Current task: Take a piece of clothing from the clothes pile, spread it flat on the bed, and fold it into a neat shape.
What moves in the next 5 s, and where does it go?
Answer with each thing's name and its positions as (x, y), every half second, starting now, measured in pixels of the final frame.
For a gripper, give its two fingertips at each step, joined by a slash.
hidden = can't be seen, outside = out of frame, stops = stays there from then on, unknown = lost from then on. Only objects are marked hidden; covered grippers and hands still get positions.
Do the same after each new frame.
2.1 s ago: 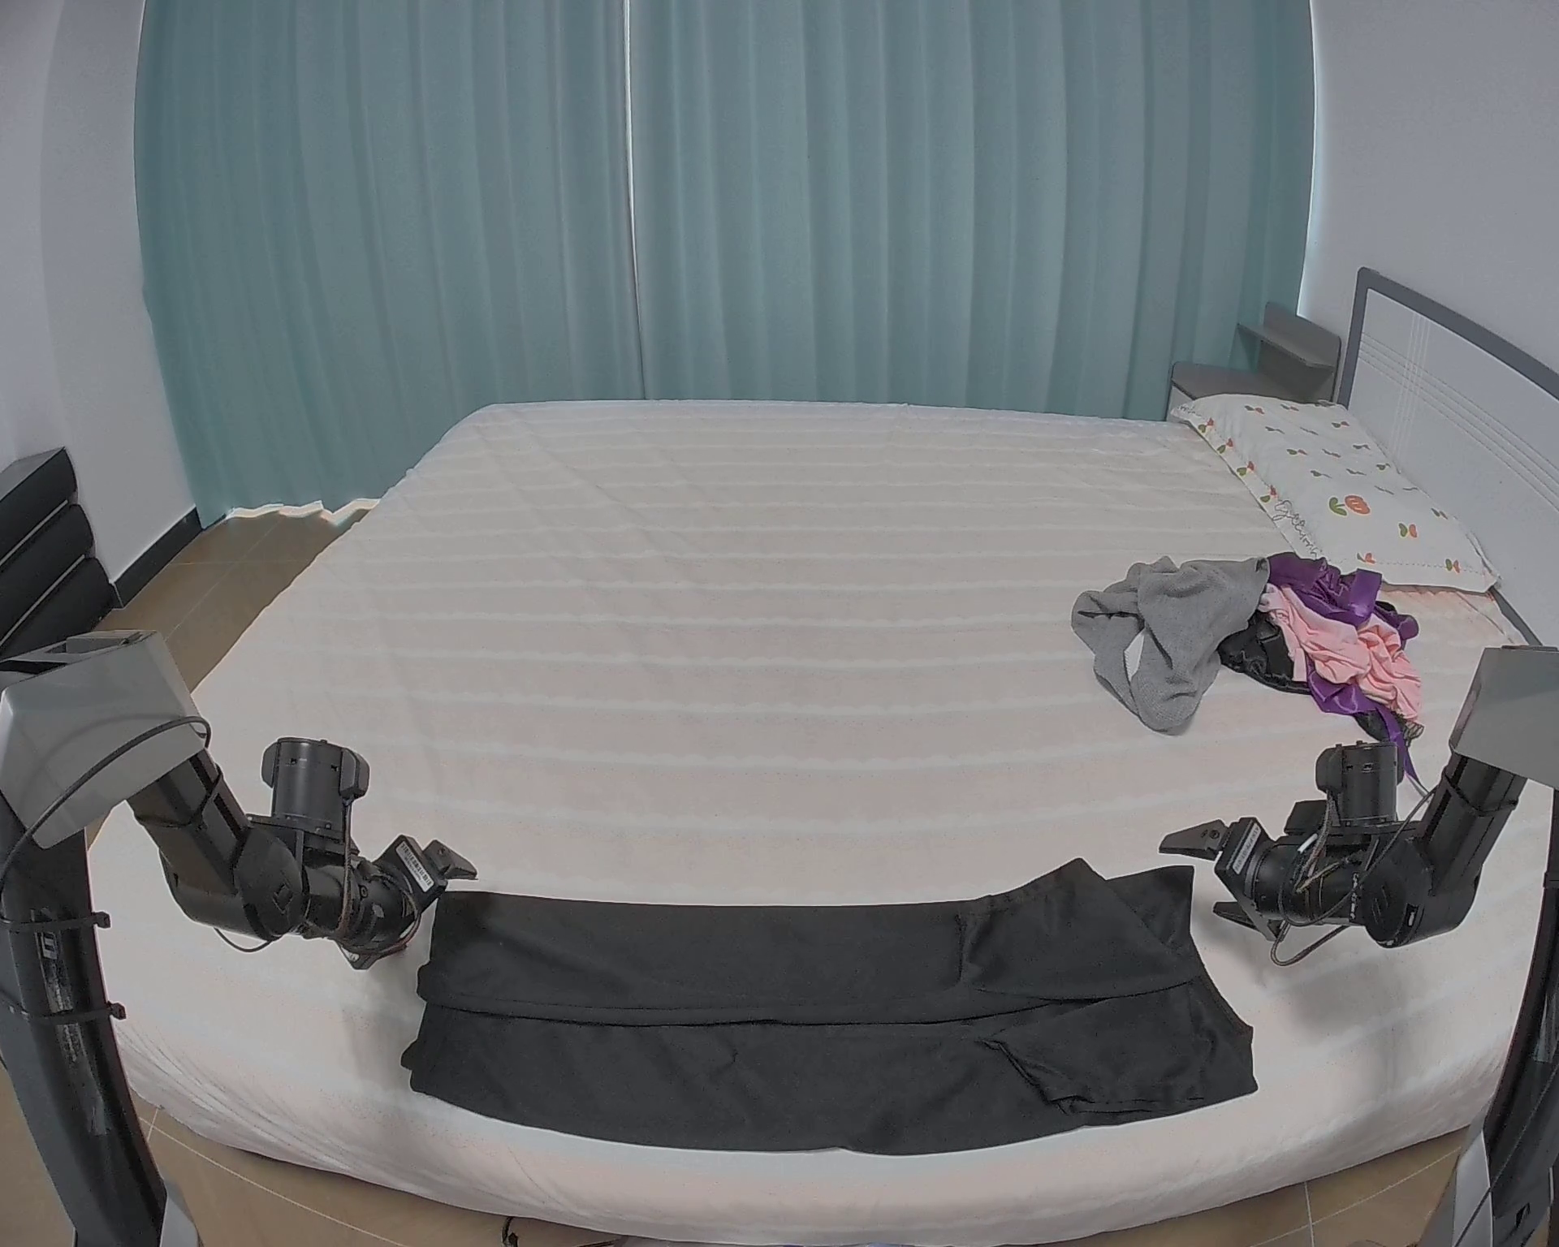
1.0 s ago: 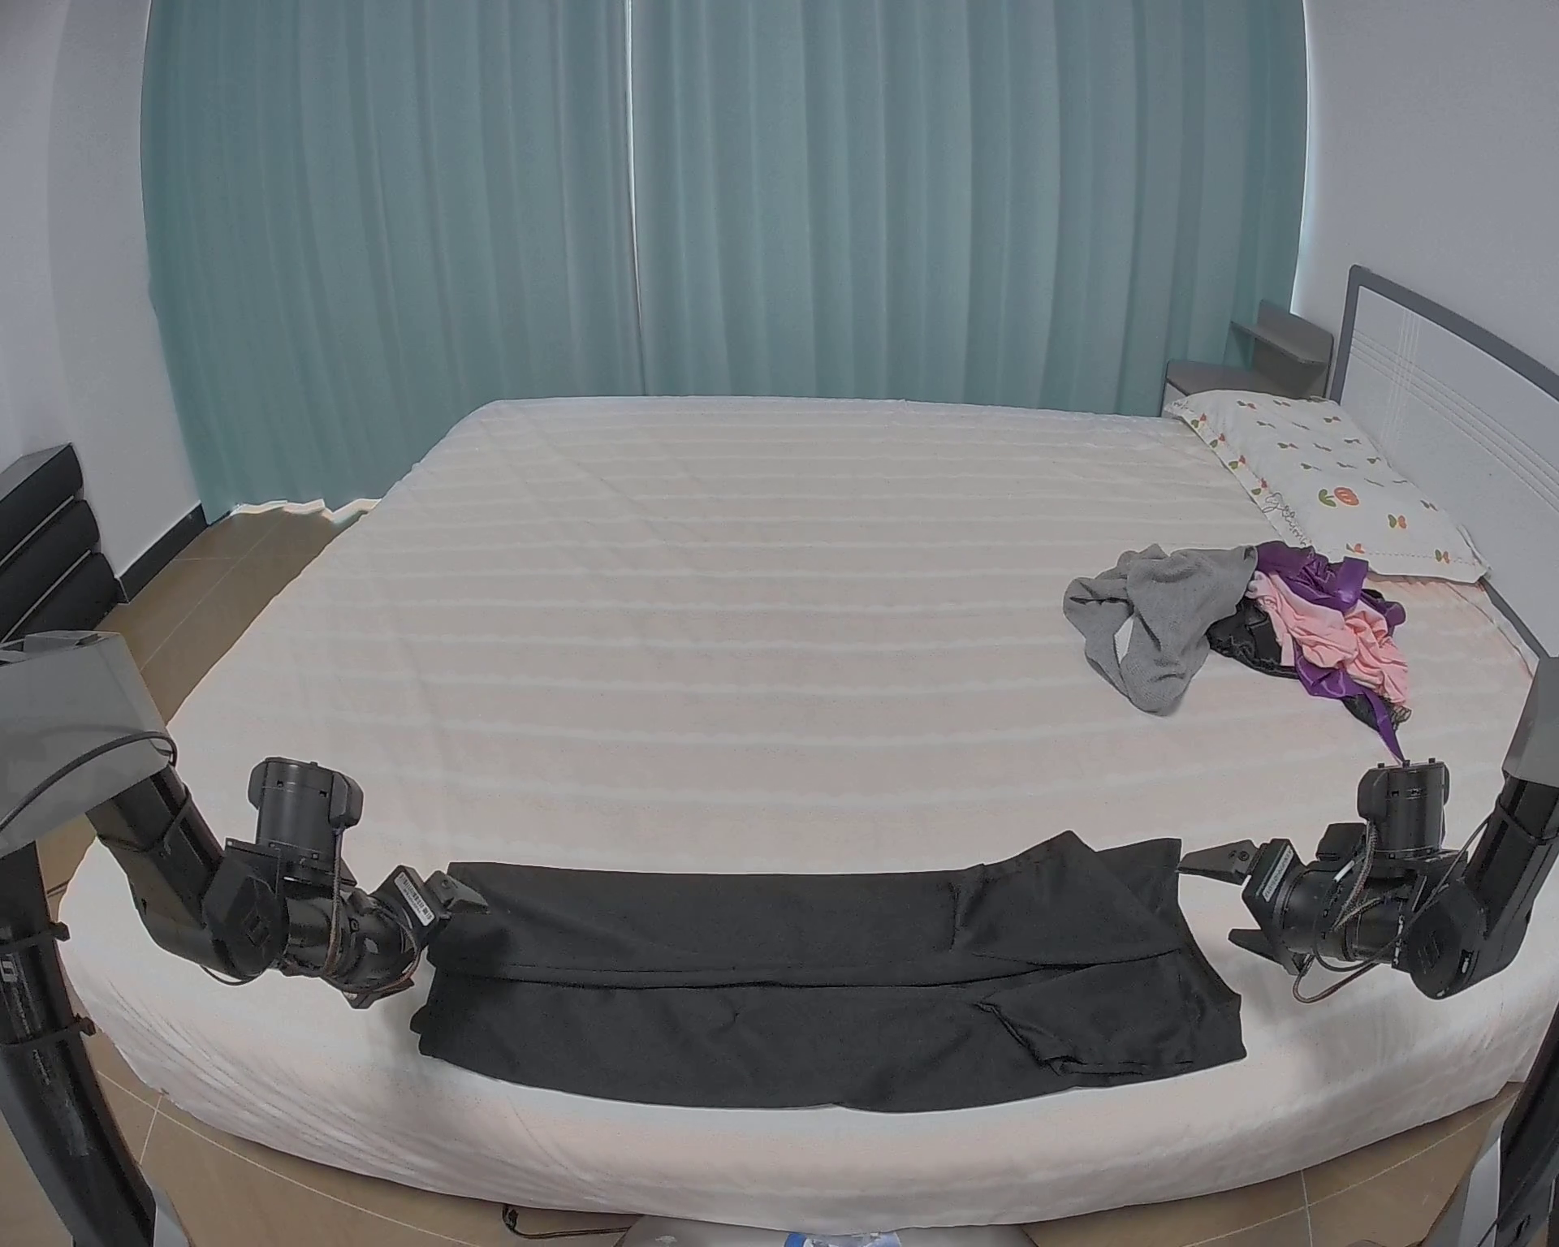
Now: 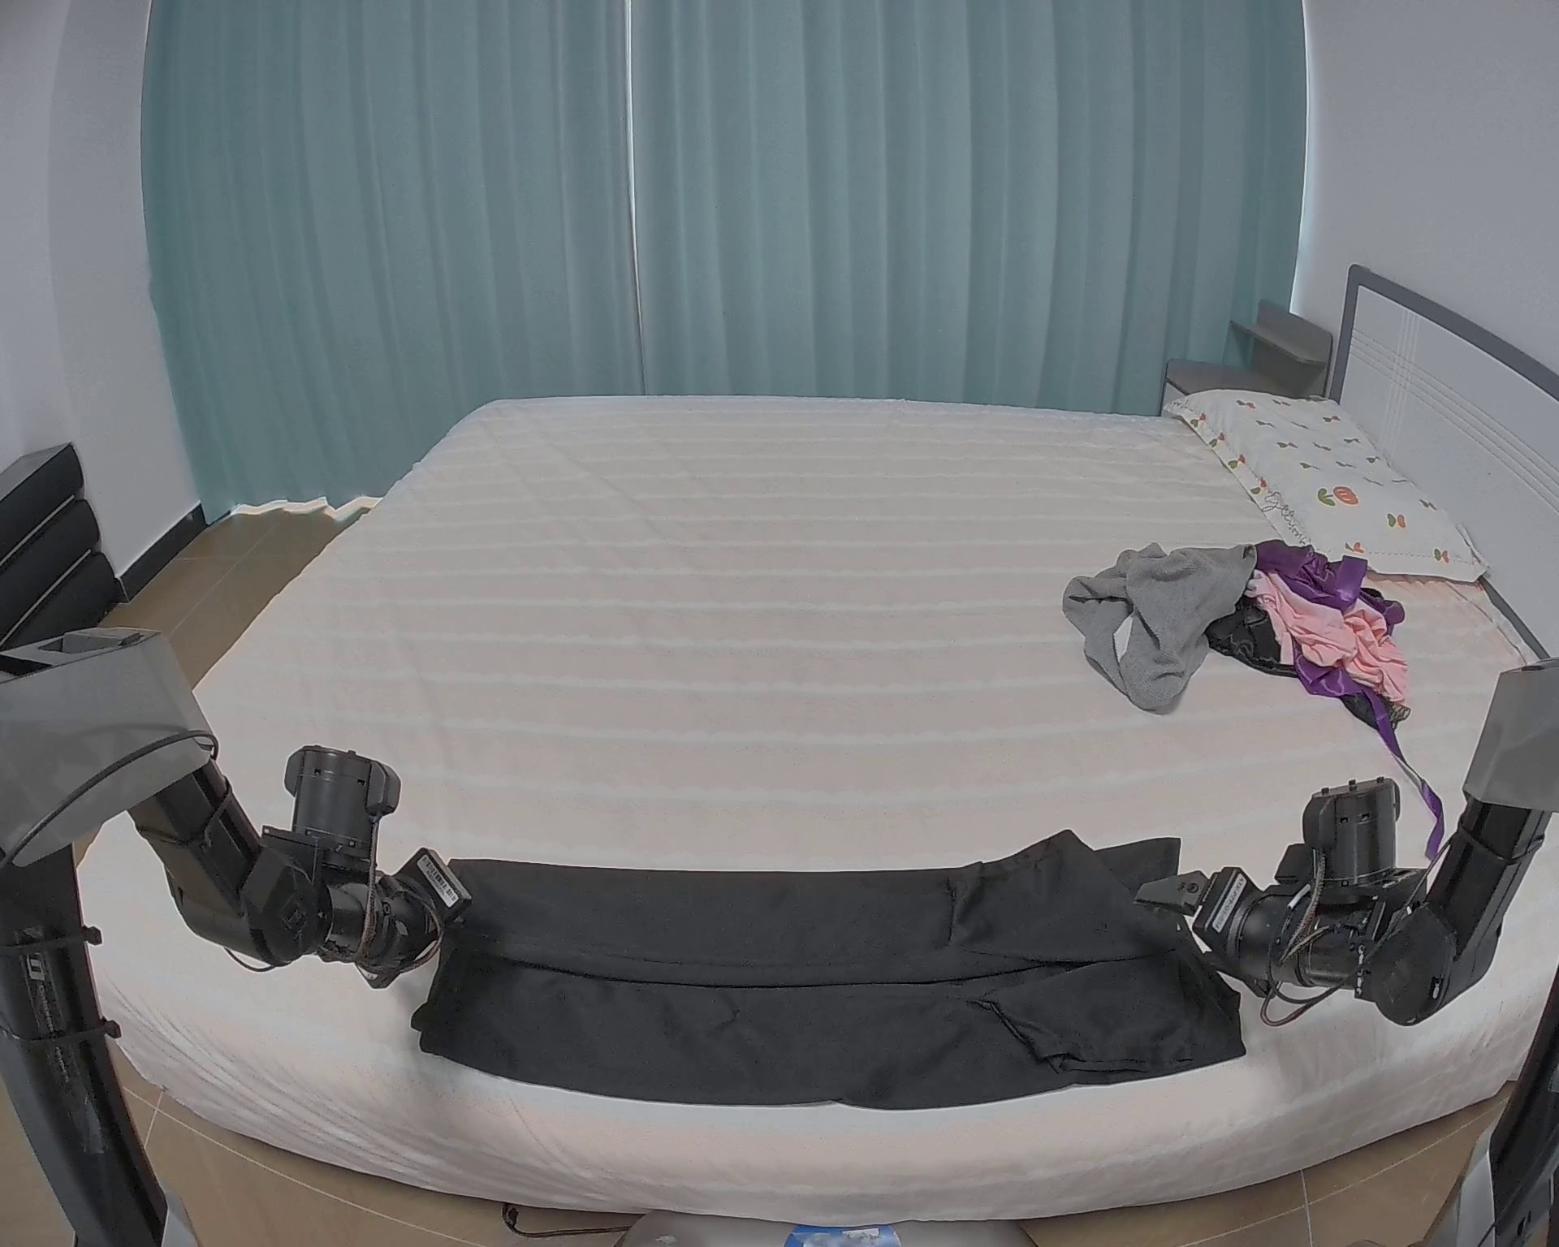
black garment: (835, 977) (835, 975) (832, 965) (826, 949) (823, 941) (826, 956) (830, 968) stops
robot's left gripper: (450, 928)/(455, 923) (449, 910)/(454, 905) (450, 910)/(455, 905) (451, 839)/(456, 833) (449, 758)/(452, 752) (452, 850)/(457, 845) (452, 924)/(457, 920) (416, 949)/(494, 894) (412, 885)/(484, 822) (461, 835)/(465, 831) (451, 831)/(454, 827)
robot's right gripper: (1144, 891)/(1206, 952) (1118, 892)/(1183, 950) (1148, 919)/(1151, 922) (1157, 833)/(1160, 837) (1159, 739)/(1161, 743) (1160, 826)/(1163, 830) (1162, 913)/(1165, 916) (1136, 889)/(1191, 932) (1146, 808)/(1206, 867) (1141, 798)/(1193, 862) (1143, 818)/(1173, 855)

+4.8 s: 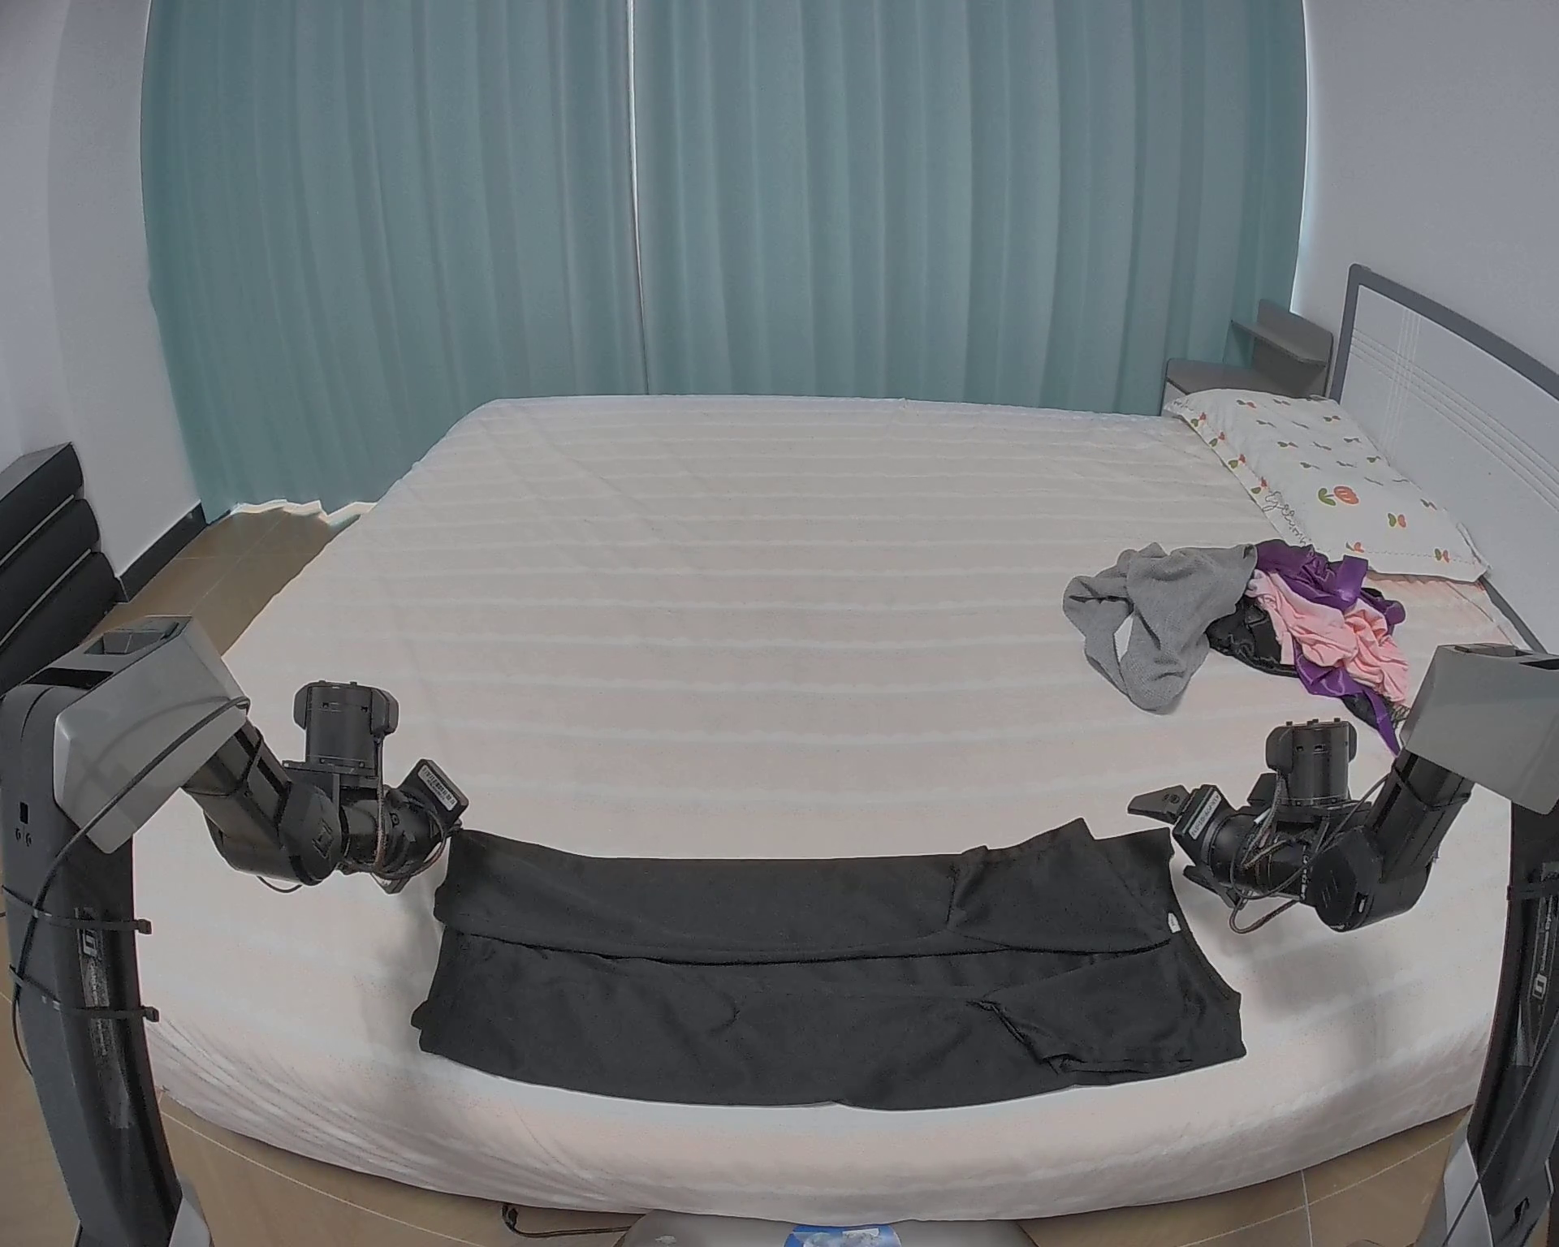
black garment: (831, 969) (831, 969) (831, 969) (831, 969) (831, 946) stops
robot's left gripper: (452, 830)/(456, 826) (450, 832)/(453, 828) (449, 839)/(458, 829) (411, 898)/(470, 824) (404, 983)/(466, 905) (420, 1000)/(494, 933) (438, 992)/(455, 978) (429, 1002)/(433, 998) (387, 990)/(458, 922) (412, 903)/(474, 827) (447, 823)/(508, 754)
robot's right gripper: (1136, 803)/(1188, 867) (1165, 834)/(1168, 838) (1168, 832)/(1175, 841) (1159, 820)/(1209, 887) (1172, 848)/(1217, 920) (1169, 854)/(1213, 926) (1169, 853)/(1214, 925) (1171, 854)/(1215, 925) (1153, 877)/(1202, 937) (1143, 892)/(1195, 947) (1141, 895)/(1193, 951)

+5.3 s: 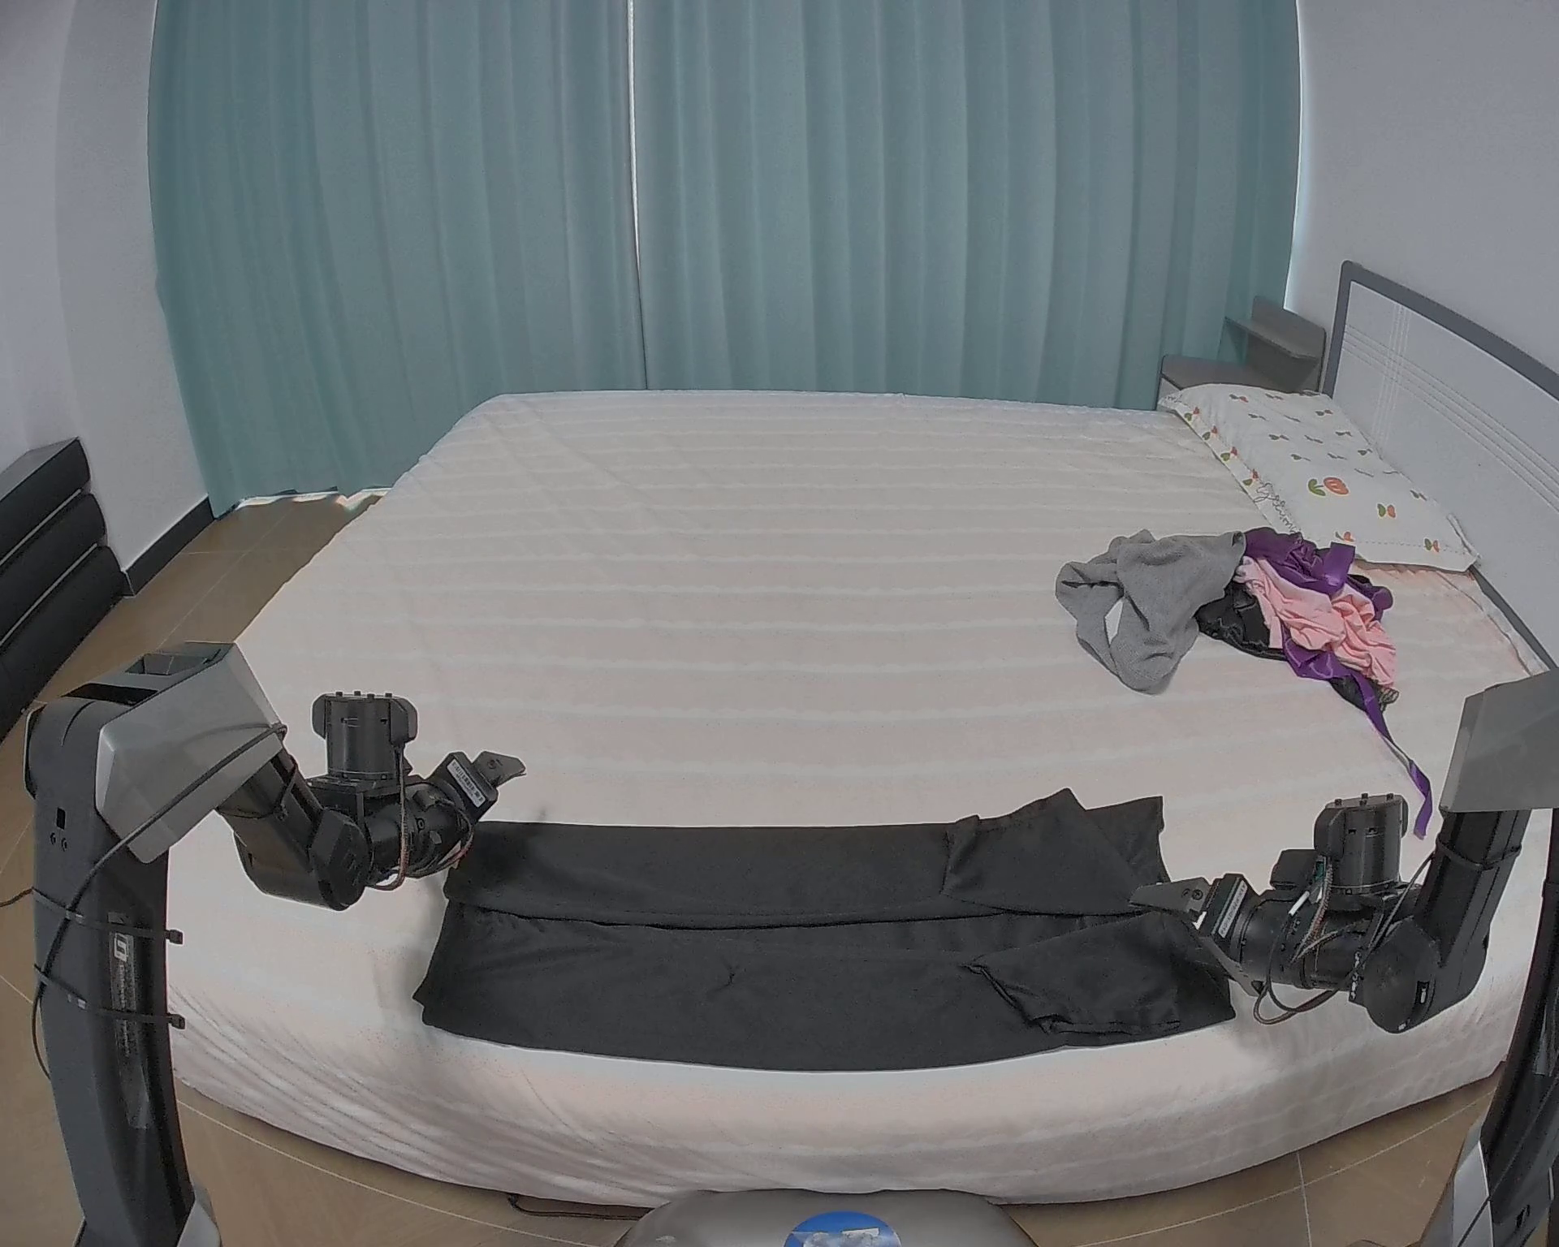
robot's left gripper: (457, 835)/(518, 771) (471, 814)/(475, 811) (467, 819)/(476, 810) (425, 839)/(487, 774) (419, 828)/(478, 759) (419, 824)/(477, 752) (427, 836)/(488, 768) (433, 897)/(509, 854) (435, 927)/(518, 898) (434, 914)/(518, 887) (448, 922)/(530, 898)
robot's right gripper: (1137, 894)/(1190, 950) (1141, 890)/(1192, 946) (1142, 887)/(1193, 943) (1165, 861)/(1210, 925) stops

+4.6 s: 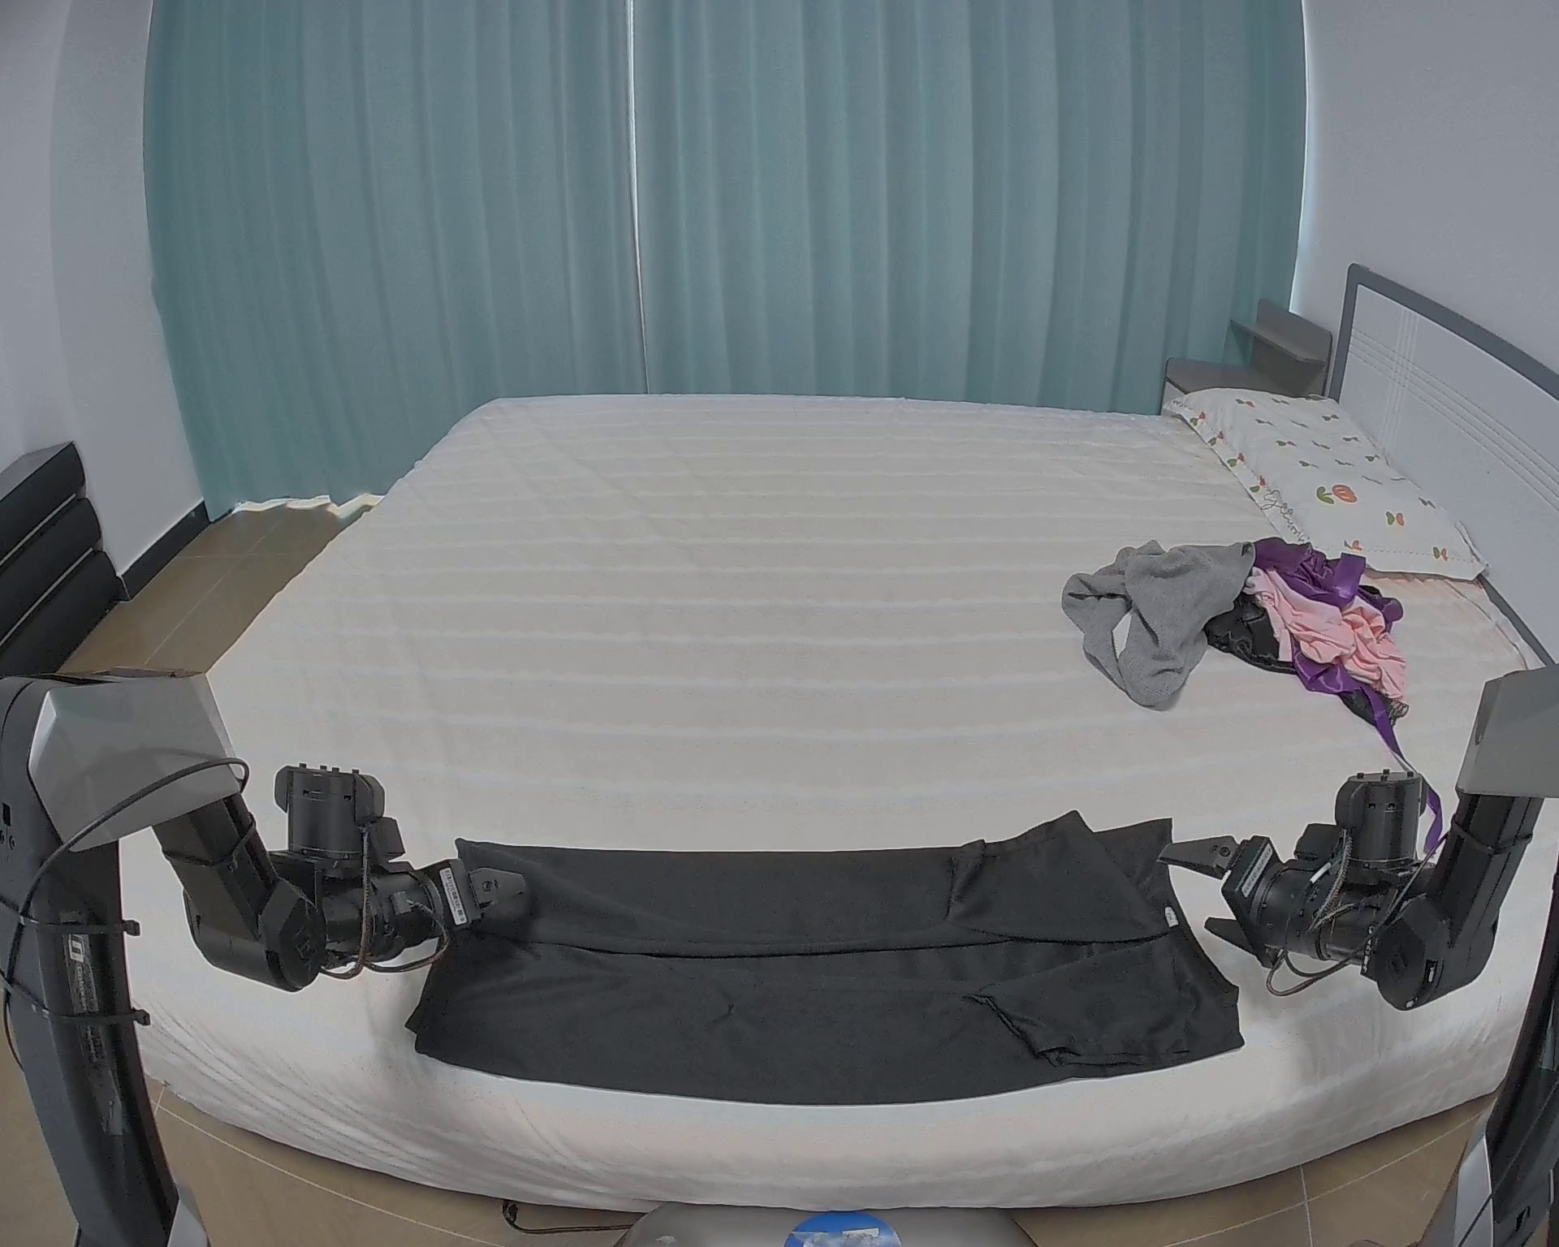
black garment: (828, 964) (828, 964) (828, 964) (828, 963) (829, 962) (831, 948) (825, 927) (803, 927) (761, 931) (703, 935) (671, 943)
robot's left gripper: (437, 913)/(520, 887) (449, 924)/(530, 900) (480, 933)/(501, 927) (479, 910)/(486, 908) (470, 878)/(477, 875) (474, 879)/(481, 876) (492, 861)/(499, 857) (519, 842)/(527, 839) (595, 842)/(604, 839) (694, 828)/(703, 826) (755, 831)/(774, 826)

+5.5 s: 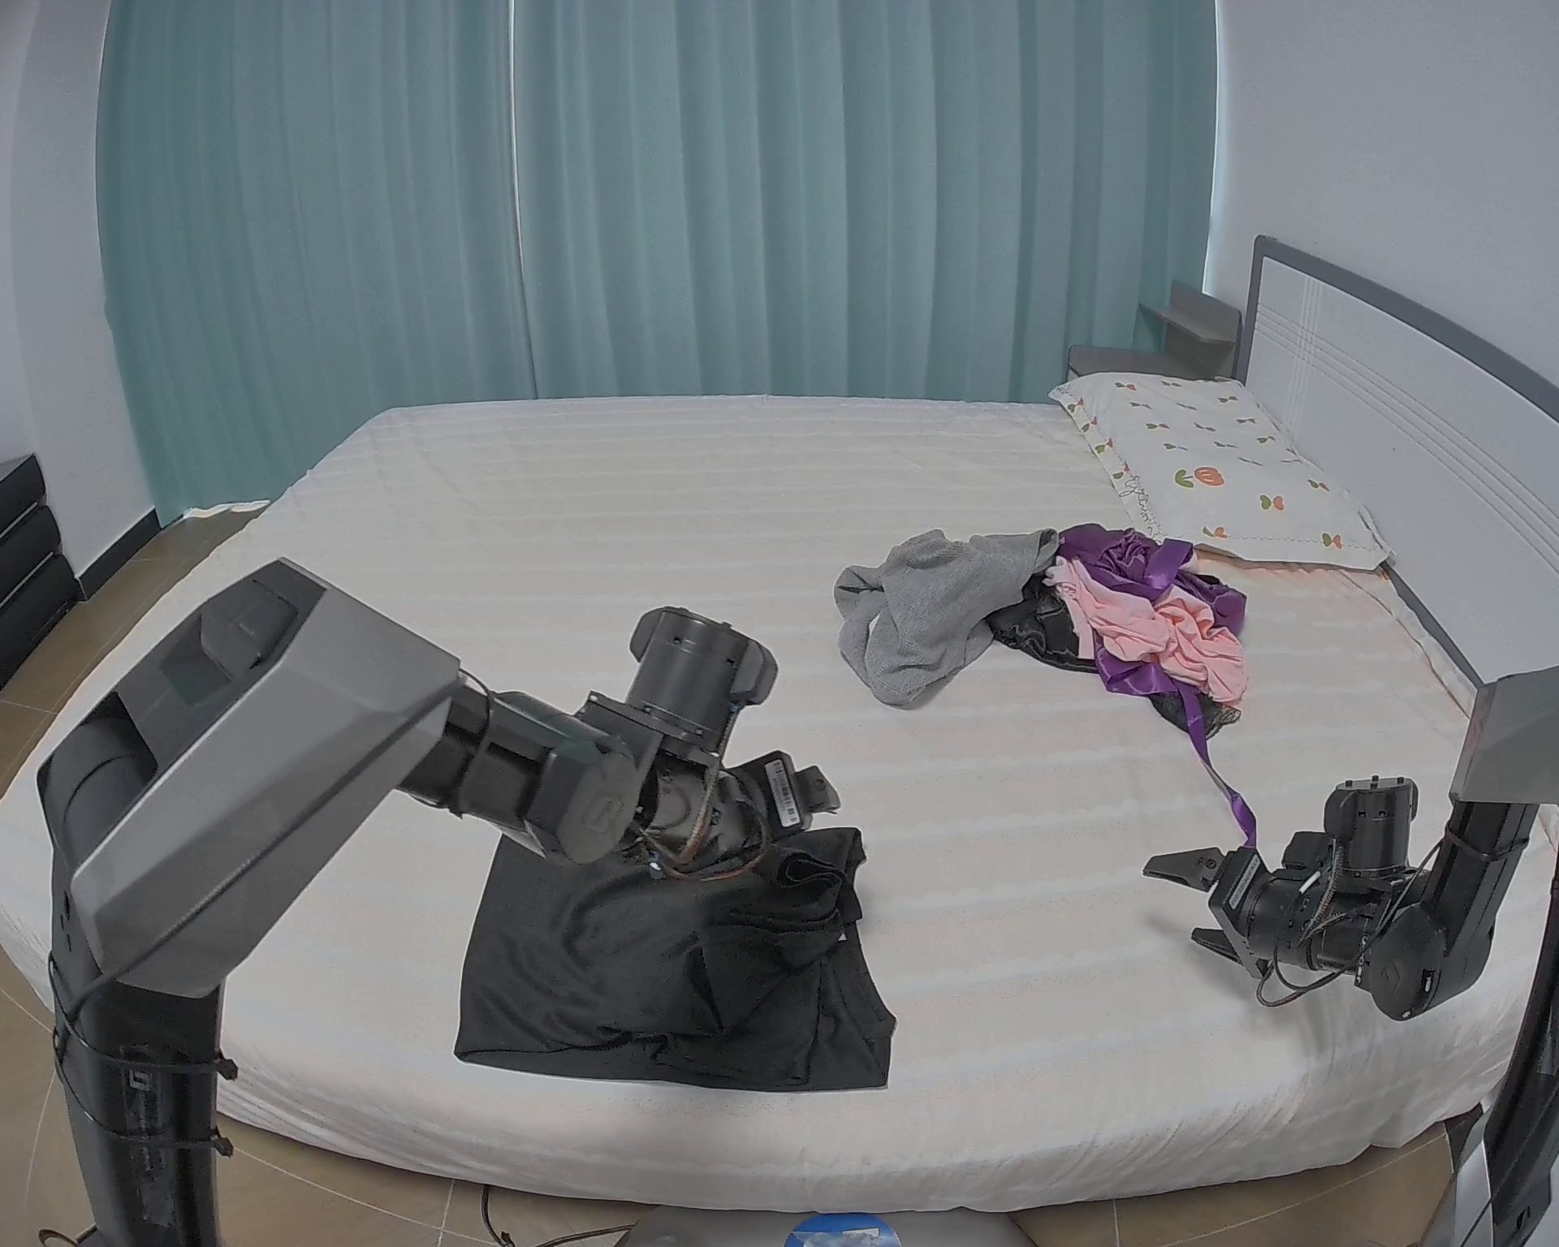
black garment: (672, 955) (672, 955) (687, 955) (795, 955) (905, 953) (954, 961) stops
robot's left gripper: (709, 848)/(824, 805) (592, 879)/(688, 807) (553, 914)/(619, 819) (539, 934)/(603, 839) (539, 948)/(605, 855) stops
robot's right gripper: (1149, 864)/(1195, 930) (1138, 875)/(1186, 940) (1132, 881)/(1181, 945) (1112, 885)/(1168, 945) (1009, 948)/(1101, 981) (1015, 929)/(1122, 949) (1065, 957)/(1167, 977) (1128, 936)/(1216, 971) (1086, 908)/(1166, 952) (1133, 949)/(1138, 952) (1147, 982)/(1166, 990)

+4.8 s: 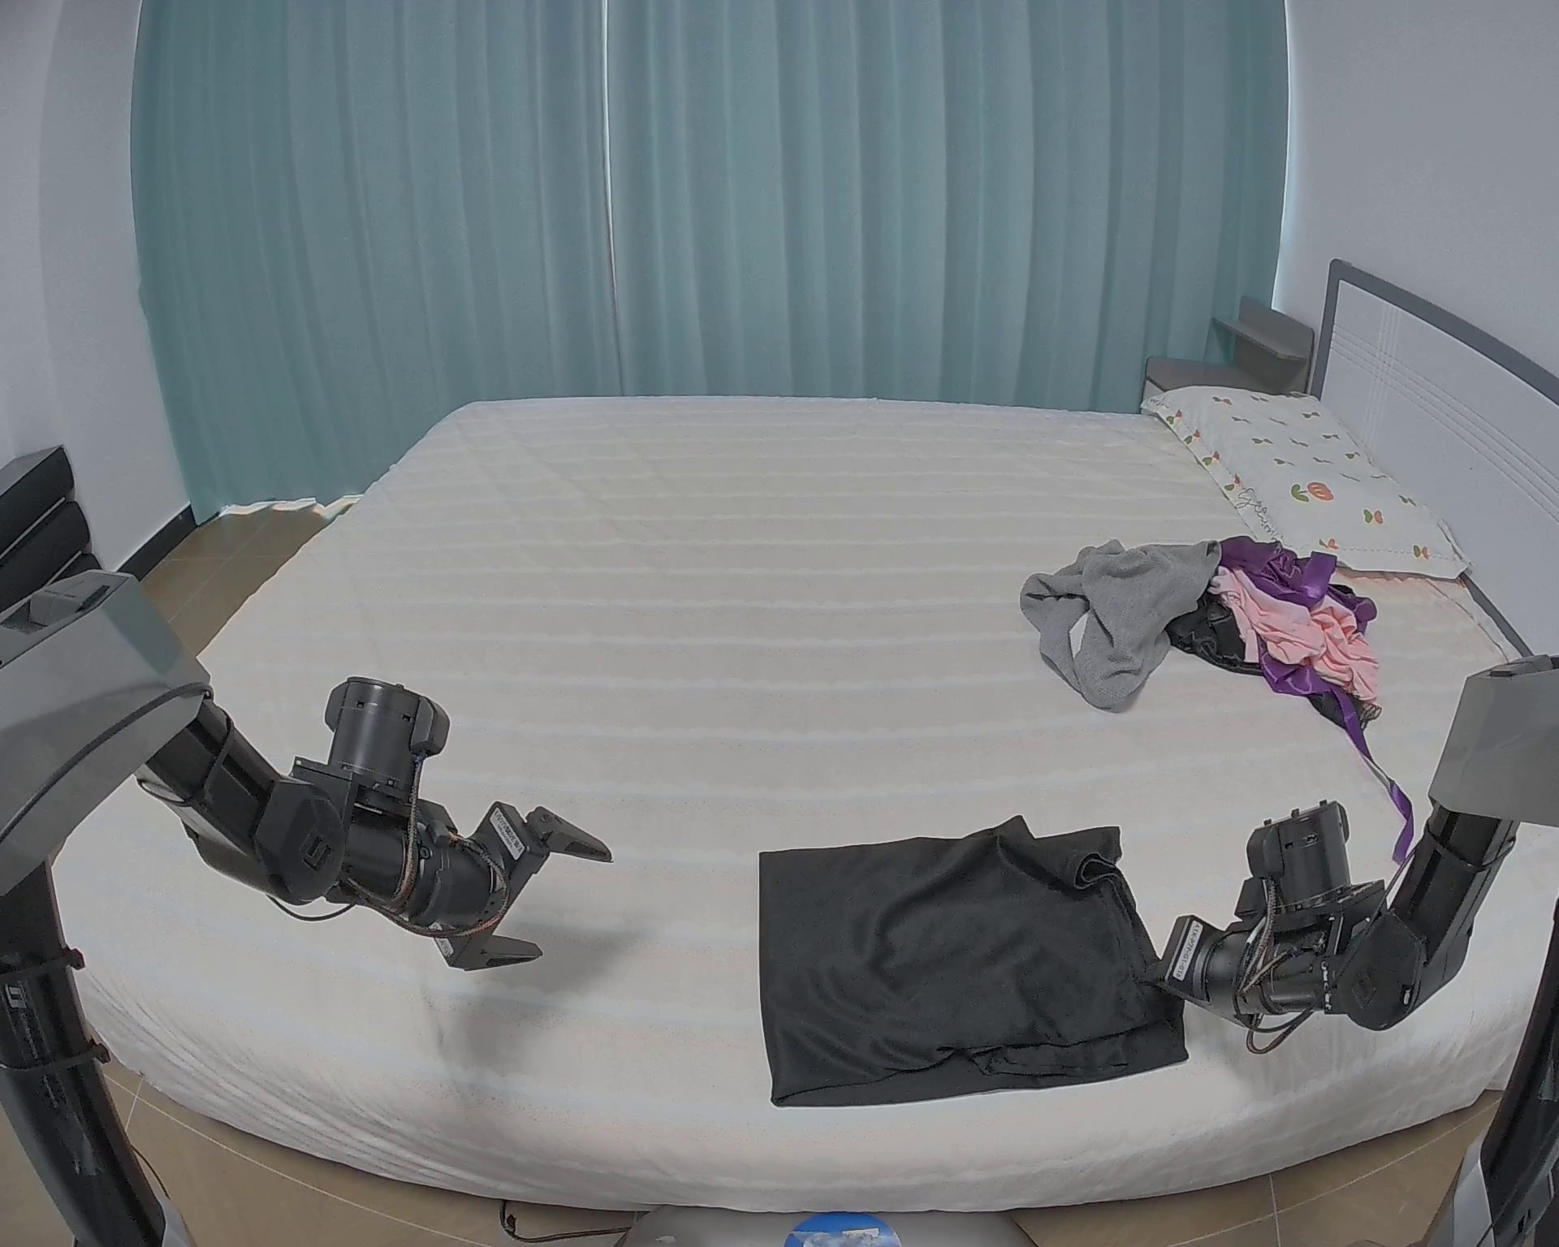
black garment: (957, 967) (957, 967) (957, 967) (957, 967) (957, 966) (955, 965) (937, 969) (896, 977) stops
robot's right gripper: (1150, 971)/(1155, 974) (1120, 935)/(1200, 975) (1041, 850)/(1123, 894) (975, 850)/(1057, 897) (1033, 803)/(1101, 858) (1082, 774)/(1140, 839) (1062, 755)/(1119, 818) (1015, 761)/(1074, 819) (988, 780)/(1051, 833) (1009, 808)/(1041, 832) (1056, 811)/(1060, 814)

